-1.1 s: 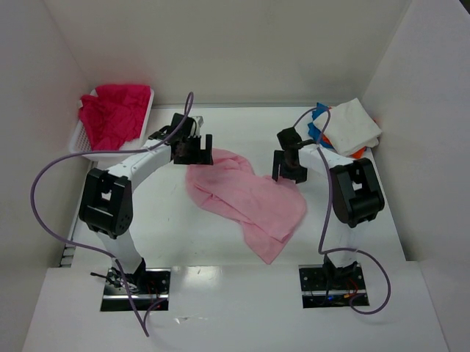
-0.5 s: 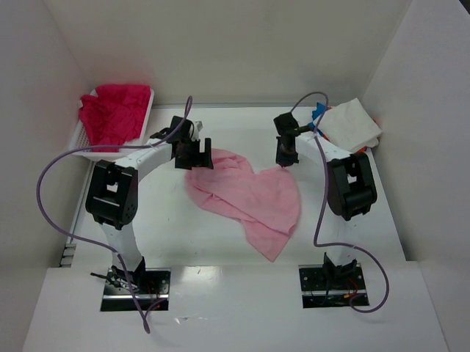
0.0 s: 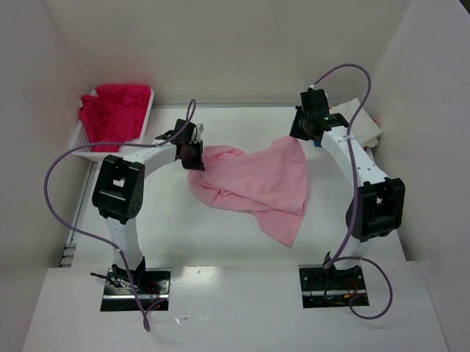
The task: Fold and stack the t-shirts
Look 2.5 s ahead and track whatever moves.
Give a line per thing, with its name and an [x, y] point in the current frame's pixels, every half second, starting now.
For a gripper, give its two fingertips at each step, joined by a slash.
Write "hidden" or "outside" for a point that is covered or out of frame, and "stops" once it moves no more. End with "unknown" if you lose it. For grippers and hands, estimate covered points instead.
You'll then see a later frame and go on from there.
pink t-shirt: [257, 183] [228, 94] [245, 87] [241, 131] [237, 179] [245, 191]
robot's left gripper: [203, 169]/[203, 169] [160, 56]/[160, 56] [150, 56]/[150, 56] [152, 114]/[152, 114] [173, 167]/[173, 167] [157, 168]/[180, 164]
robot's right gripper: [294, 134]/[294, 134] [323, 58]/[323, 58] [351, 48]/[351, 48] [349, 69]/[349, 69] [305, 126]/[305, 126] [310, 128]/[310, 128]

